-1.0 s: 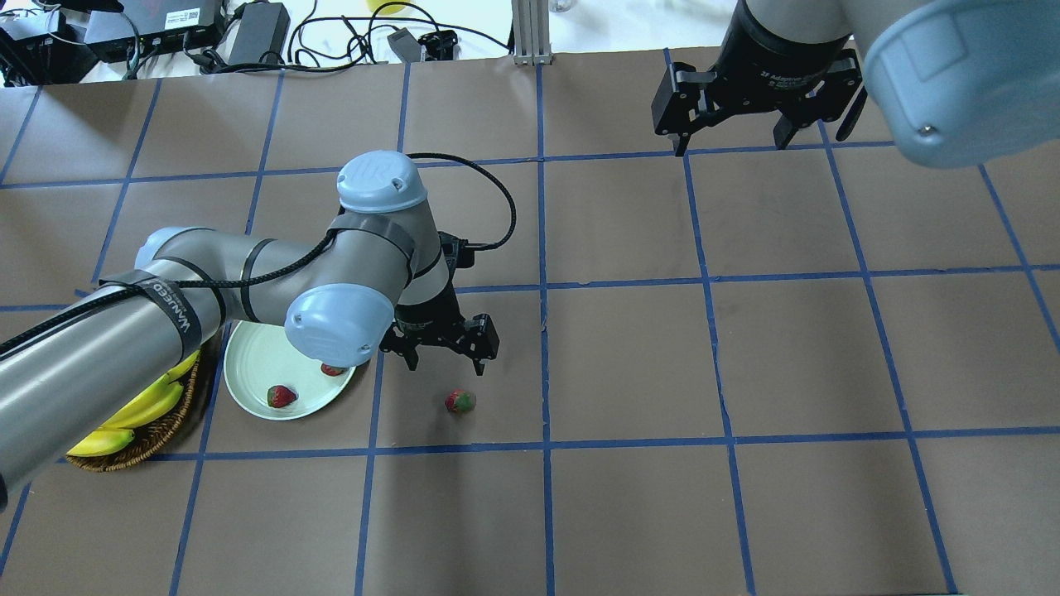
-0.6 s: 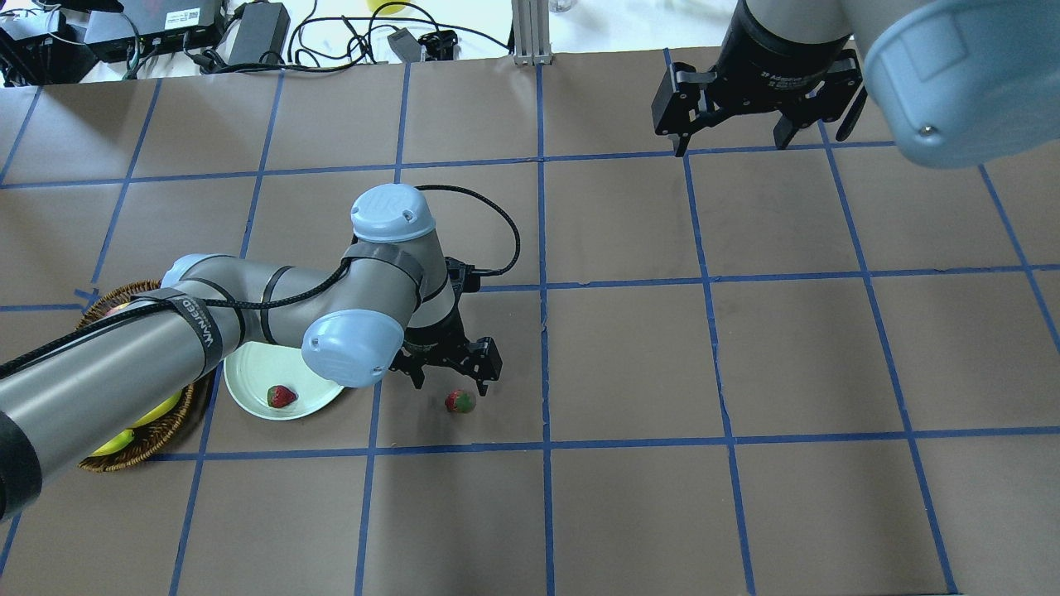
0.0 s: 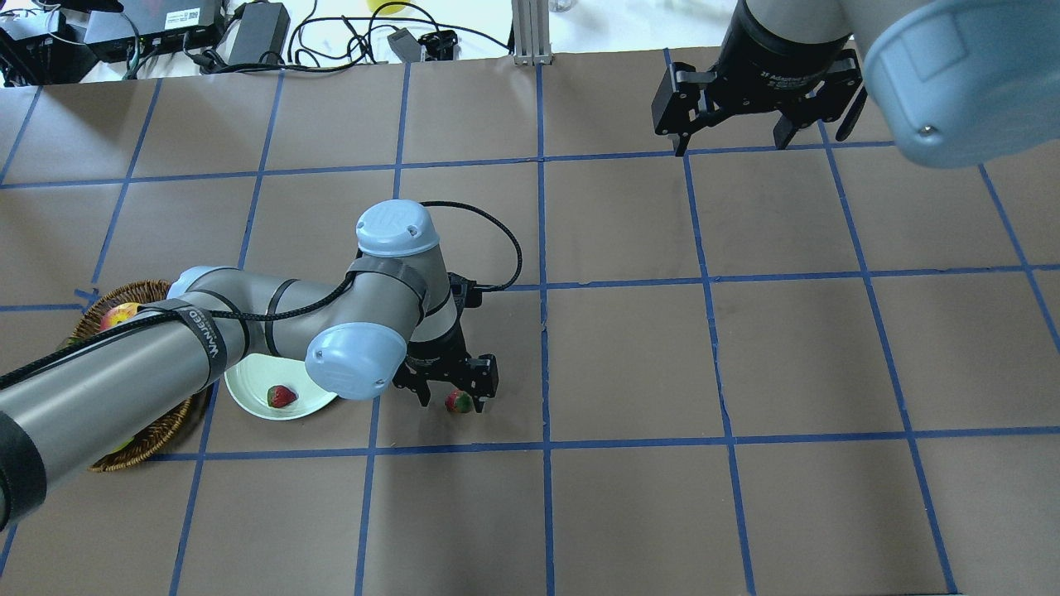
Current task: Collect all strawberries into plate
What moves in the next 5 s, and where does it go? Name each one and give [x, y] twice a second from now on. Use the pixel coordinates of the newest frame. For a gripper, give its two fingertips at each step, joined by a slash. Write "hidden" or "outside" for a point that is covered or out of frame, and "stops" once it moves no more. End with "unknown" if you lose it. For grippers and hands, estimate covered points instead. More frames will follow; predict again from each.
red strawberry: [459, 402] [457, 400] [456, 392] [420, 330] [321, 298] [284, 303] [282, 316] [279, 327] [269, 333] stops
robot's left gripper: [426, 400]/[479, 406] [439, 402]/[470, 405] [443, 394]/[467, 397] [414, 326]/[438, 326] [312, 296]/[335, 294] [269, 307]/[293, 302] [247, 316]/[298, 307] [203, 275]/[269, 263] [154, 232]/[231, 220] [139, 218]/[224, 201] [158, 212]/[247, 195]

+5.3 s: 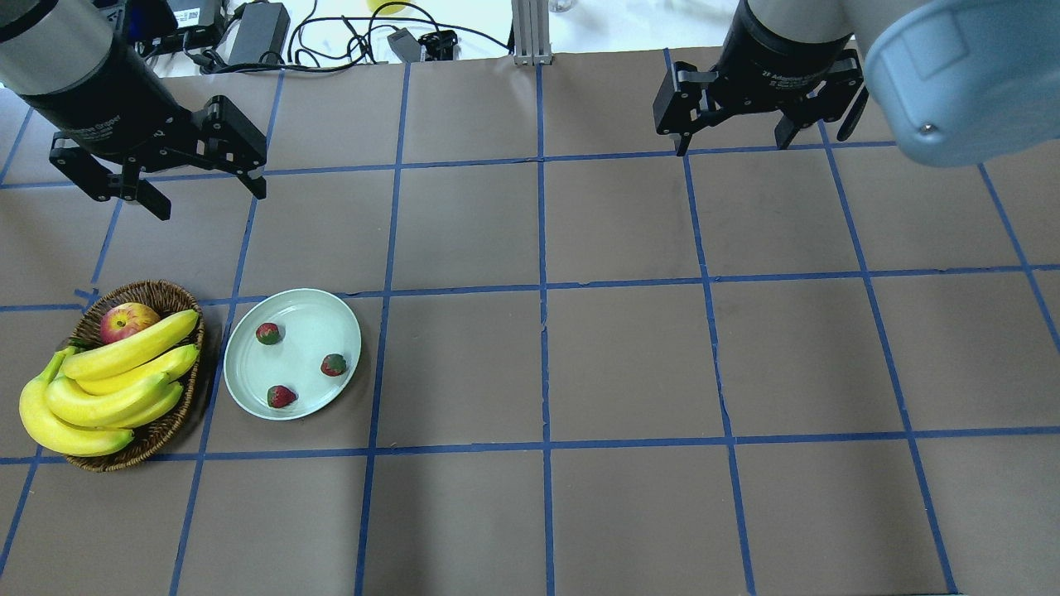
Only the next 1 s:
robot's left gripper: [173, 213]/[261, 193] [209, 215]/[296, 202] [206, 221]/[295, 212]

